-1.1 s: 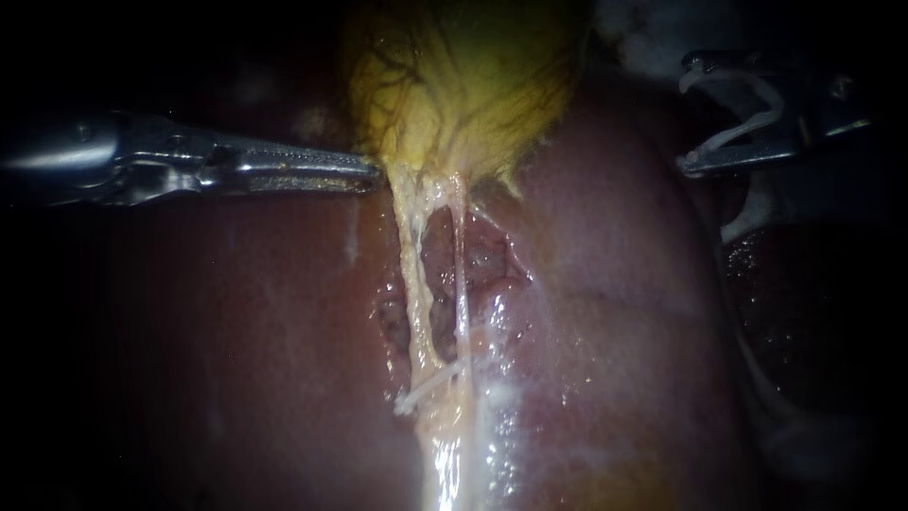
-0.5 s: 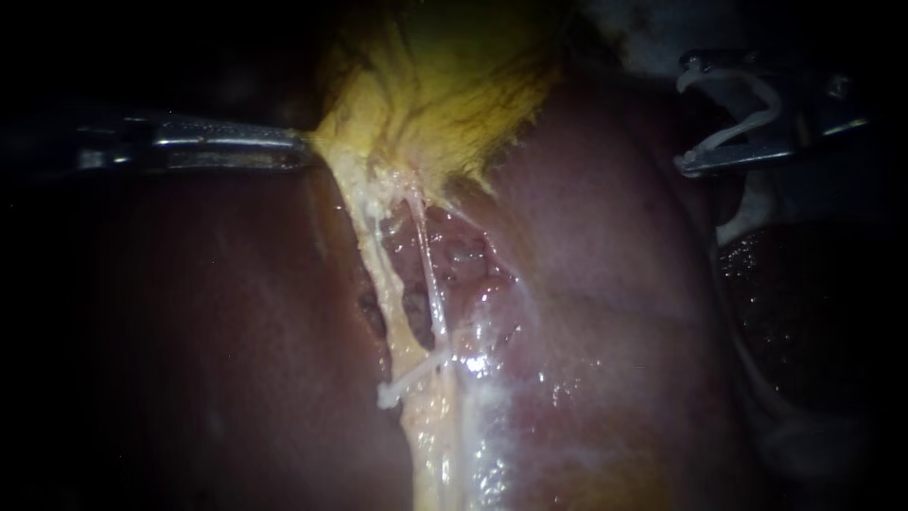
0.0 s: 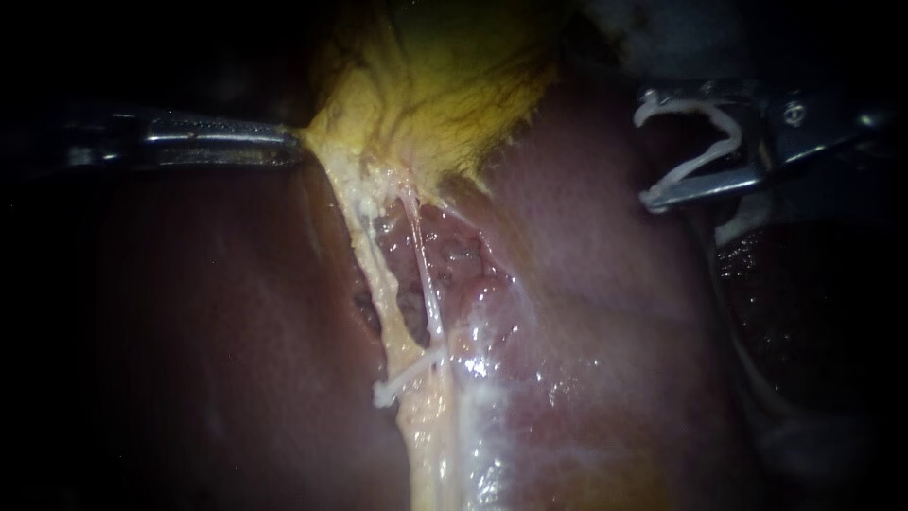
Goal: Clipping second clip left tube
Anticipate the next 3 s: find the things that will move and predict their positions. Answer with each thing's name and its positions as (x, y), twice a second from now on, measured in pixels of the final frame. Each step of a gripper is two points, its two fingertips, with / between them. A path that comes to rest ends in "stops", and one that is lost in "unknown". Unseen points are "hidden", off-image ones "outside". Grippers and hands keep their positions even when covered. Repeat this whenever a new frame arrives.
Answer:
white surgical clip: (691, 148) (587, 249) (513, 301) (464, 326) (441, 329) (417, 347) (403, 373)
right gripper: (638, 98)/(647, 207) (533, 203)/(552, 310) (463, 261)/(484, 362) (418, 291)/(434, 386) (400, 297)/(403, 385) (379, 315)/(387, 405) (363, 349)/(382, 430)

